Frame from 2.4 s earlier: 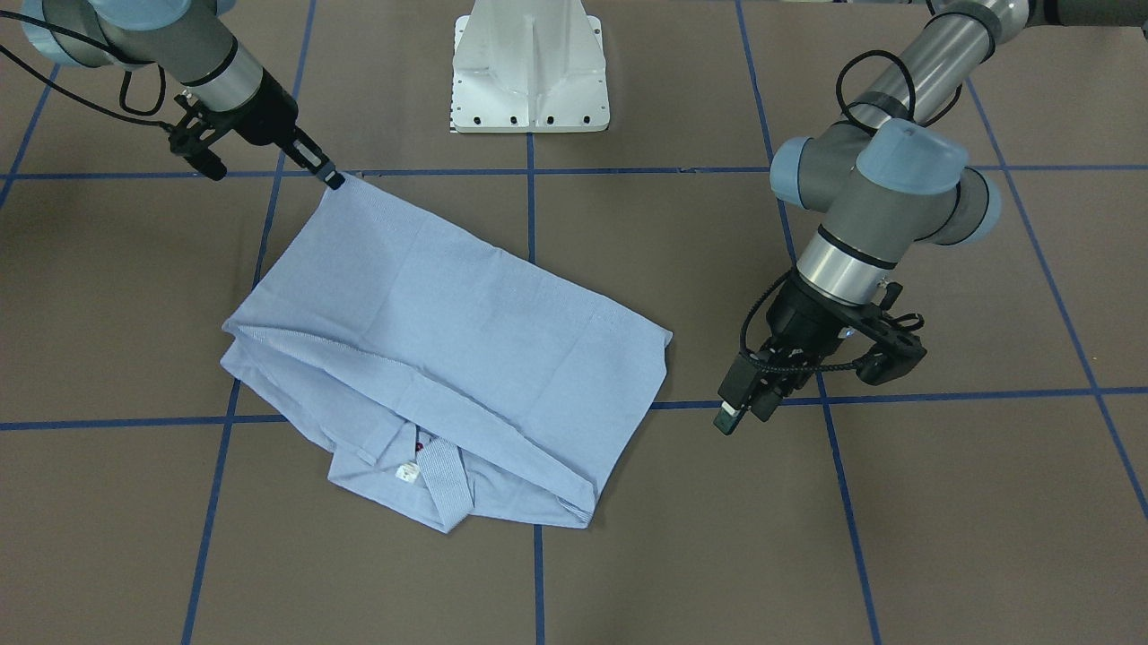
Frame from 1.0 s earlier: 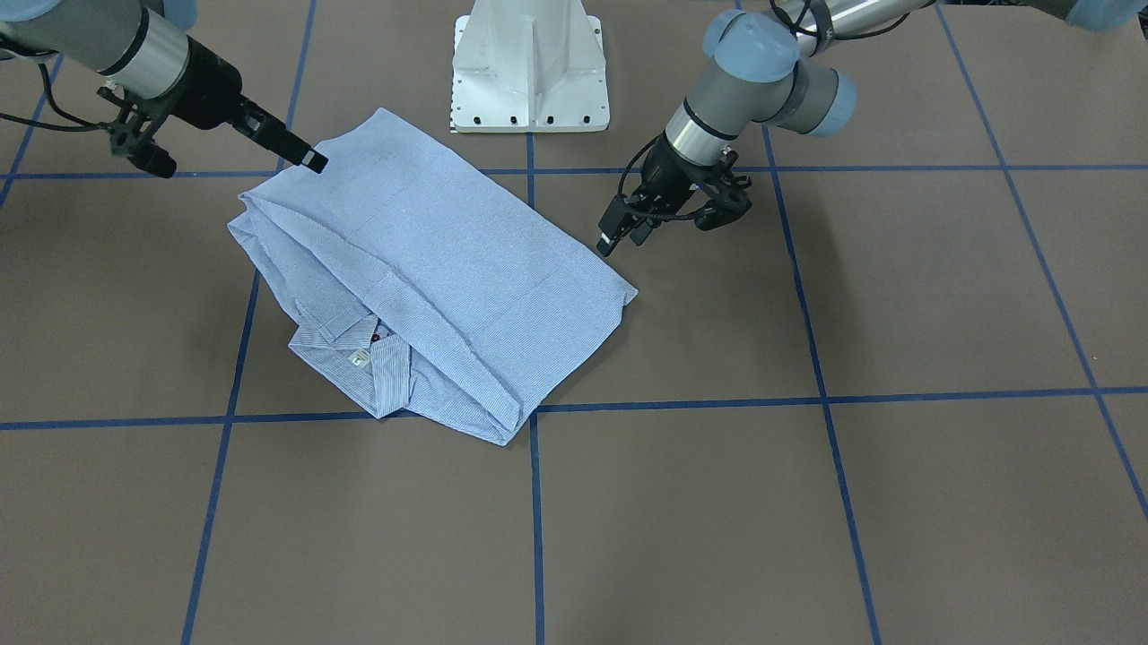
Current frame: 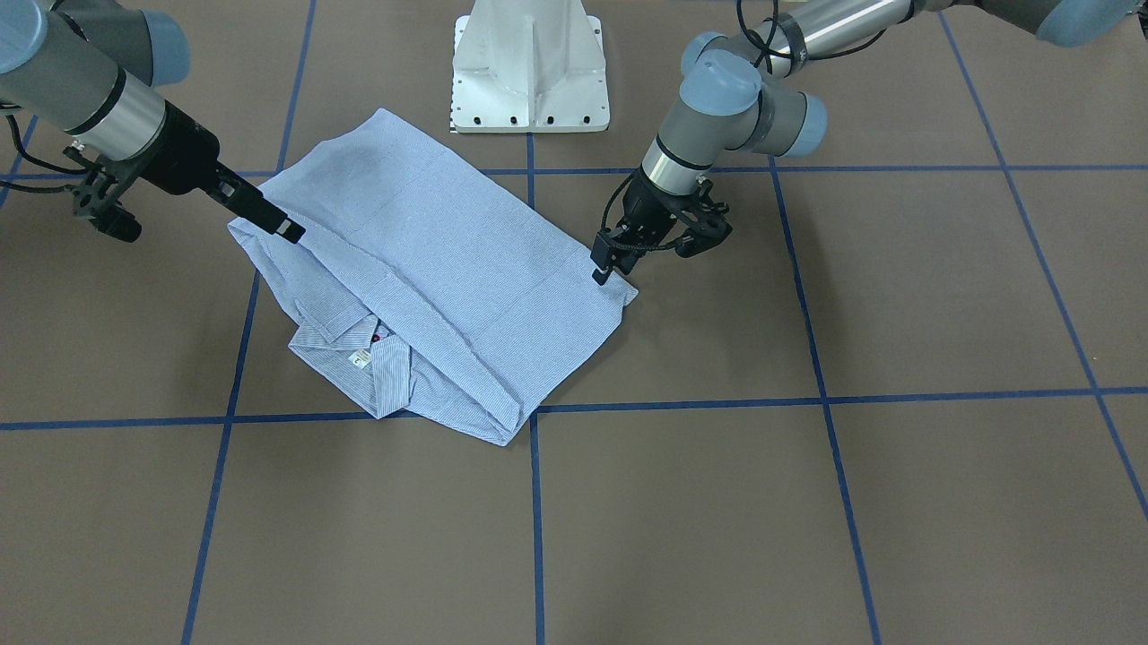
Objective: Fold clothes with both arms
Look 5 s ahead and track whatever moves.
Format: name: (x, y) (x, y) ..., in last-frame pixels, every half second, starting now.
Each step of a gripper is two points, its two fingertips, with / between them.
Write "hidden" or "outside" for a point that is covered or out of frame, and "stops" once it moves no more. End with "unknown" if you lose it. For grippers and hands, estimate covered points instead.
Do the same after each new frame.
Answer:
light blue striped shirt: (429, 281) (446, 293) (463, 304) (480, 316) (507, 346) (535, 379) (545, 392) stops
robot's left gripper: (620, 273)/(597, 282) (618, 285)/(606, 289) (621, 299)/(621, 299) (653, 350)/(653, 350) (683, 488)/(683, 488) (691, 526)/(669, 534) (729, 453)/(680, 461) (787, 397)/(739, 396) (800, 384)/(753, 381) stops
robot's right gripper: (301, 237)/(265, 211) (298, 244)/(263, 217) (297, 248)/(261, 220) (300, 255)/(265, 228) (311, 262)/(276, 235) (357, 264)/(318, 241) (457, 250)/(409, 234) (495, 224)/(436, 217) (498, 225)/(438, 224) (481, 237)/(425, 240) (423, 259)/(363, 262)

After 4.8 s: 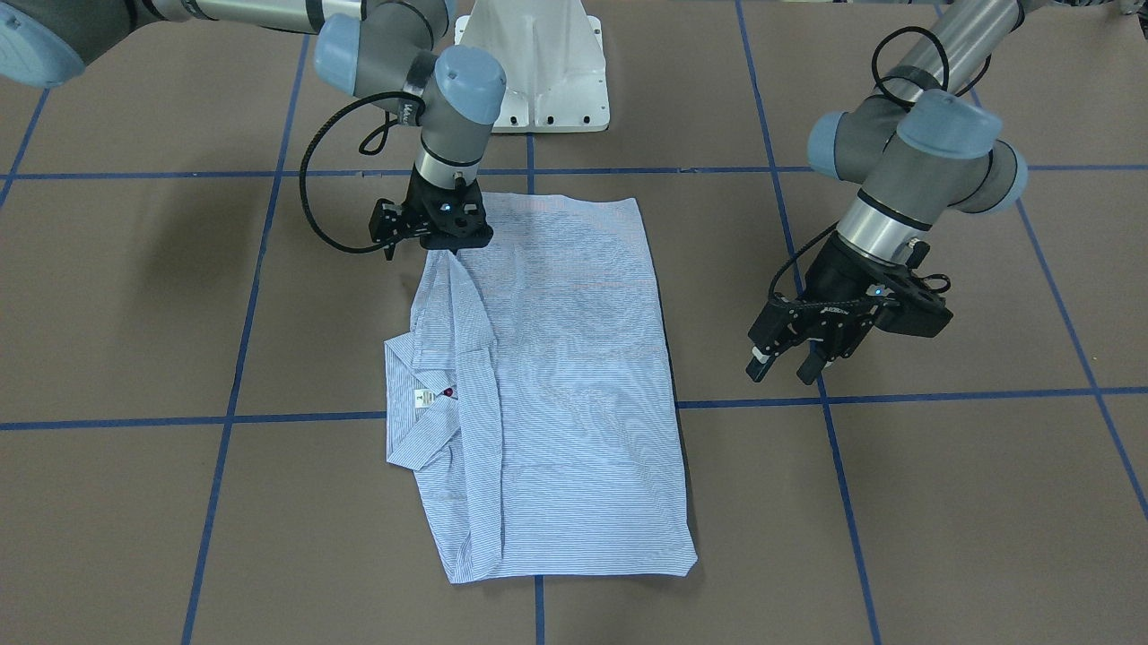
robot's left gripper: (801, 382)/(753, 378) (801, 382)/(754, 378) (804, 381)/(757, 378) (824, 363)/(778, 360) (828, 356)/(782, 352) (828, 356)/(782, 351) (828, 355)/(782, 350) (829, 349)/(783, 343) (830, 347)/(784, 341) (829, 345)/(784, 340) (832, 338)/(787, 331)
robot's right gripper: (449, 253)/(391, 256) (385, 256)/(322, 259) (411, 254)/(347, 259) (478, 283)/(417, 287) (466, 298)/(406, 301) (408, 311)/(344, 317) (370, 310)/(302, 316) (420, 292)/(354, 284) (460, 250)/(413, 226) (459, 222)/(433, 191) (465, 213)/(445, 182)

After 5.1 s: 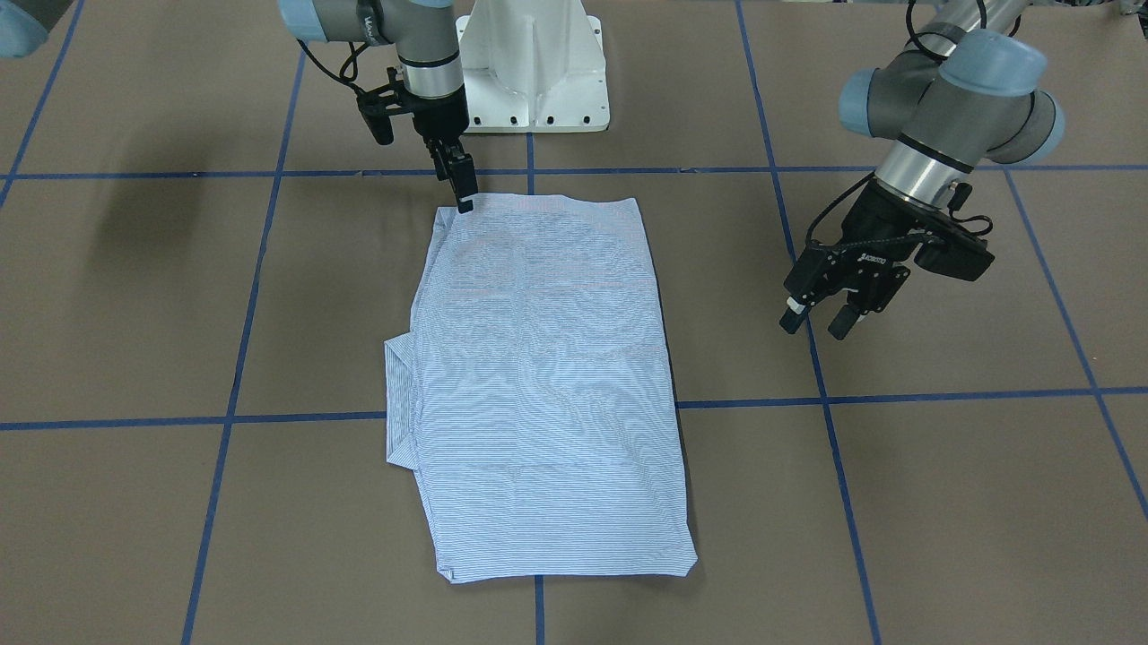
robot's left gripper: (832, 337)/(787, 331) (832, 337)/(787, 330) (832, 337)/(787, 330) (832, 336)/(787, 330) (832, 336)/(787, 330) (832, 335)/(787, 328) (831, 334)/(786, 328) (771, 284)/(732, 281) (695, 214)/(660, 215) (656, 190)/(628, 200) (636, 195)/(613, 211)
robot's right gripper: (465, 213)/(445, 182) (462, 221)/(442, 190) (463, 224)/(443, 194) (462, 225)/(443, 196) (462, 226)/(443, 199) (459, 220)/(452, 210) (465, 209)/(465, 208) (465, 198)/(464, 198) stops

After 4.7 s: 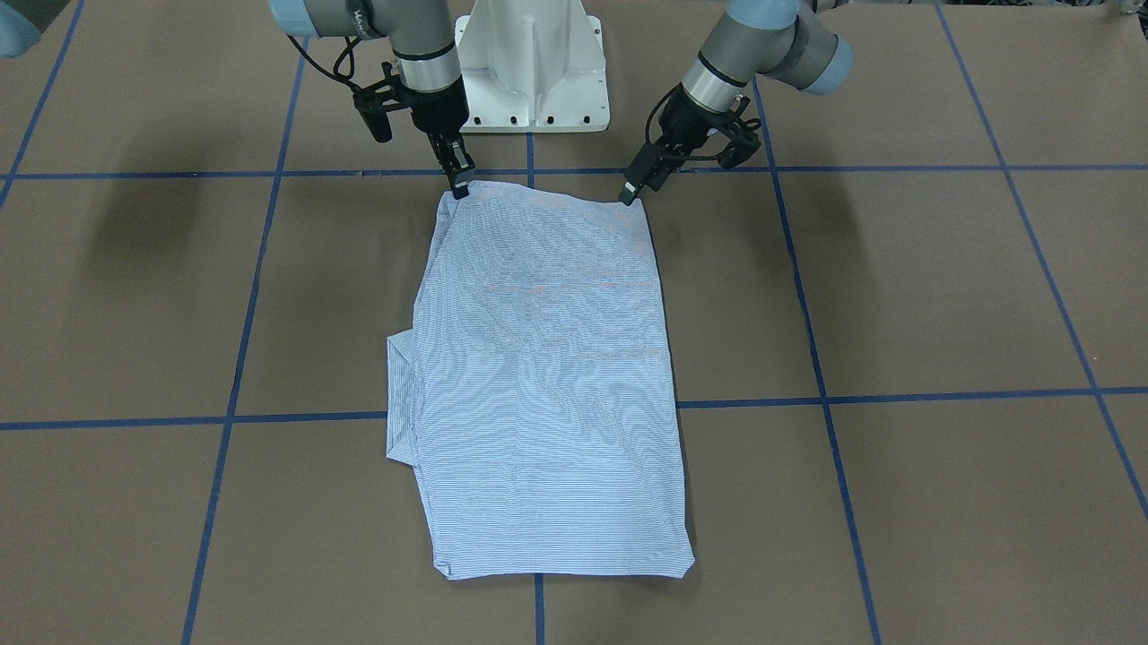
light blue striped shirt: (545, 389) (545, 389) (545, 389) (545, 389) (545, 388) (550, 350) (555, 312) (562, 320) (569, 342) (581, 366) (590, 387)
robot's left gripper: (649, 192)/(622, 204) (633, 196)/(611, 212) (634, 203)/(617, 217) (634, 206)/(620, 218) (632, 213)/(631, 214) (630, 183)/(630, 183) (625, 112)/(624, 112) (635, 114)/(635, 114) (659, 192)/(658, 192) (693, 282)/(693, 282) (725, 362)/(725, 363)
robot's right gripper: (461, 198)/(461, 198) (462, 198)/(461, 197) (462, 198)/(461, 197) (462, 197)/(462, 197) (462, 197)/(462, 197) (461, 192)/(461, 192) (438, 156)/(438, 155) (446, 169)/(446, 169) (473, 264)/(473, 264) (524, 376)/(524, 375) (544, 439)/(543, 438)

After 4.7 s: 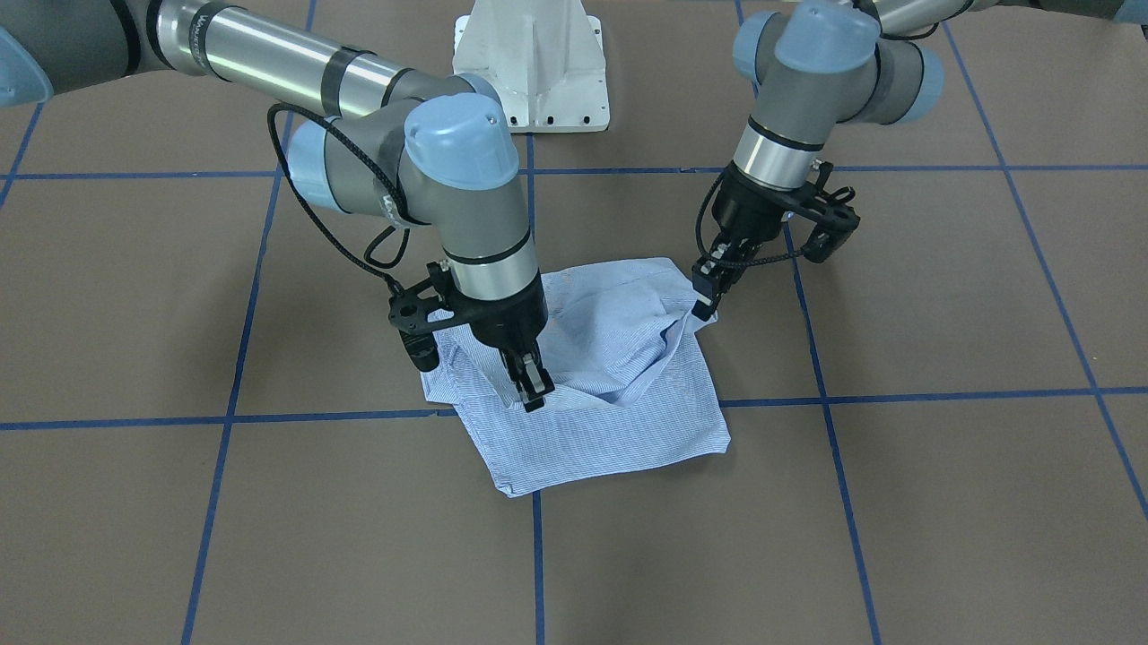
light blue striped shirt: (585, 374) (592, 393) (597, 410) (599, 423) stops
robot's left gripper: (701, 315)/(701, 315) (735, 383)/(735, 383) (732, 453)/(732, 453) (781, 510)/(759, 528) (836, 501)/(806, 517) (952, 418)/(913, 413) (1087, 336)/(1039, 322) outside/(1143, 259) outside outside outside
robot's right gripper: (533, 404)/(533, 404) (549, 449)/(549, 449) (543, 473)/(543, 472) (504, 530)/(483, 494) (421, 564)/(382, 505) (178, 531)/(124, 494) outside outside outside outside outside

